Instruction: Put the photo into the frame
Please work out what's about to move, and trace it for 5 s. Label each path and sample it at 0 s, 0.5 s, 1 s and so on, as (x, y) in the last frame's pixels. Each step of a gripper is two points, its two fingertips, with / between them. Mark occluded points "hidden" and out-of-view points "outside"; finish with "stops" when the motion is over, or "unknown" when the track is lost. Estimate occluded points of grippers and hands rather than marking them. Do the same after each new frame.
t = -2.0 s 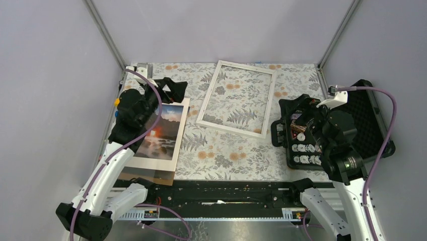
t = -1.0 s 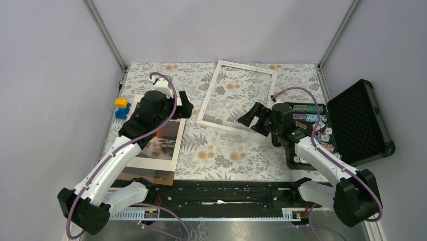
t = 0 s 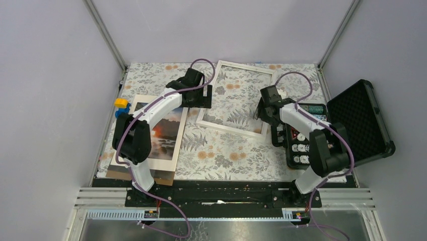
white picture frame: (239, 98) (239, 98) (239, 98) (239, 98) (239, 98) (238, 99) (238, 99) (237, 114) stops
robot's left gripper: (191, 106)/(209, 107) (191, 110)/(208, 111) (192, 110)/(209, 110) (192, 110)/(209, 110) (192, 111)/(209, 110) (191, 118)/(207, 116) (195, 119)/(211, 116) (194, 140)/(210, 137) (195, 119)/(211, 117) (197, 117)/(213, 115) (196, 112)/(212, 111)
robot's right gripper: (258, 118)/(270, 123) (262, 119)/(270, 121) (264, 120)/(269, 121) (265, 120)/(269, 121) (265, 120)/(269, 121) (261, 120)/(270, 123) (259, 112)/(272, 117) (257, 123)/(272, 128) (262, 109)/(273, 111) (267, 114)/(271, 115) (269, 114)/(269, 114)

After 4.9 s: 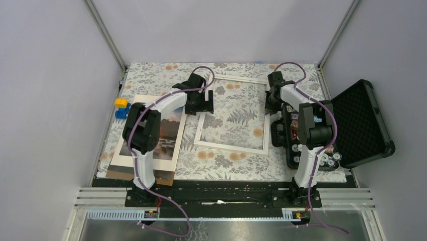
robot's left gripper: (195, 114)/(212, 112) (200, 105)/(210, 104) (199, 107)/(208, 107) (197, 106)/(206, 106) (202, 106)/(202, 106) (196, 103)/(209, 103) (201, 93)/(214, 91) (201, 93)/(214, 91) (200, 92)/(214, 91) (197, 87)/(212, 85) (195, 88)/(207, 86)
robot's right gripper: (269, 114)/(269, 114) (262, 112)/(274, 114) (262, 112)/(273, 114) (261, 112)/(272, 114) (261, 112)/(272, 114) (260, 96)/(273, 99) (263, 97)/(272, 99) (266, 94)/(272, 96) (270, 92)/(270, 92) (262, 90)/(275, 93) (259, 90)/(269, 93)

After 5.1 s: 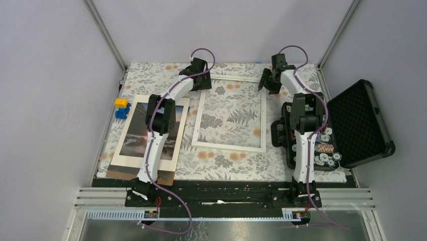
robot's left gripper: (196, 89)/(208, 87) (195, 84)/(210, 82) (191, 100)/(208, 99) (191, 126)/(208, 126) (187, 132)/(200, 131) (192, 128)/(200, 128) (194, 130)/(198, 130) (192, 131)/(197, 131) (191, 132)/(194, 130) (188, 132)/(202, 127) (189, 134)/(205, 130)
robot's right gripper: (259, 90)/(269, 93) (260, 91)/(272, 95) (244, 115)/(259, 121) (253, 142)/(268, 151) (255, 139)/(270, 147) (254, 138)/(270, 143) (255, 139)/(266, 142) (255, 139)/(265, 142) (258, 141)/(263, 142) (255, 139)/(266, 142) (250, 130)/(264, 132)

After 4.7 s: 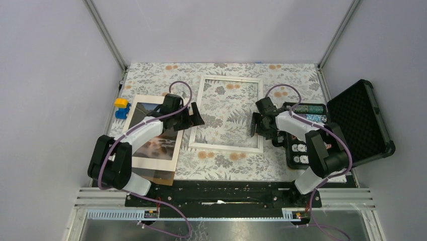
white picture frame: (229, 113) (230, 113) (228, 113) (228, 113) (228, 113) (227, 113) (225, 109) (231, 107) (237, 100) (240, 102) (243, 108)
robot's left gripper: (188, 127)/(204, 123) (191, 135)/(207, 132) (199, 146)/(214, 143) (188, 124)/(205, 122) (188, 105)/(204, 98) (186, 106)/(202, 102) (183, 104)/(200, 102) (183, 94)/(200, 91) (182, 97)/(197, 90) (188, 90)/(201, 84) (197, 92)/(208, 85)
robot's right gripper: (253, 135)/(266, 138) (250, 127)/(264, 130) (250, 123)/(265, 124) (253, 113)/(269, 114) (253, 131)/(266, 142) (256, 141)/(261, 150) (256, 140)/(259, 144) (272, 117)/(276, 121) (281, 93)/(286, 93) (287, 92)/(292, 92) (283, 92)/(287, 92)

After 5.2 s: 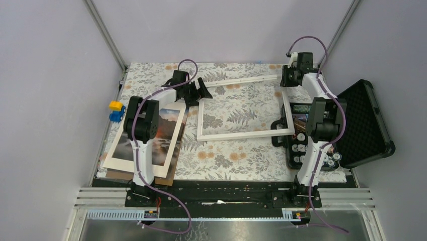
robot's left gripper: (200, 103)/(212, 97) (193, 92)/(204, 89) (191, 102)/(202, 101) (192, 105)/(199, 105) (193, 106)/(197, 105) (192, 105)/(196, 105) (191, 107)/(196, 105) (184, 107)/(198, 104) (190, 128)/(199, 127) (189, 132)/(198, 131) (192, 132)/(196, 132)

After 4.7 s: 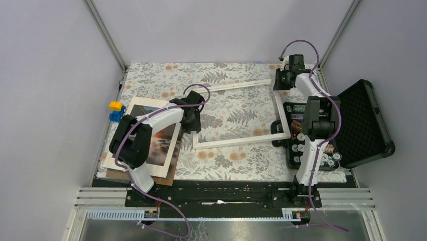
robot's left gripper: (190, 132)/(197, 132) (192, 132)/(195, 131) (192, 131)/(195, 131) (185, 131)/(198, 129) (190, 145)/(206, 139) (209, 148)/(224, 142) (215, 140)/(228, 135) (192, 101)/(205, 93) (193, 97)/(207, 94) (193, 101)/(205, 100) (193, 102)/(204, 100)
robot's right gripper: (275, 89)/(278, 89) (275, 89)/(278, 89) (274, 89)/(277, 89) (274, 89)/(277, 89) (276, 90)/(279, 90) (283, 98)/(287, 99) (289, 104)/(292, 106) (288, 90)/(288, 90) (285, 97)/(294, 102) (276, 112)/(286, 116) (282, 110)/(287, 112)

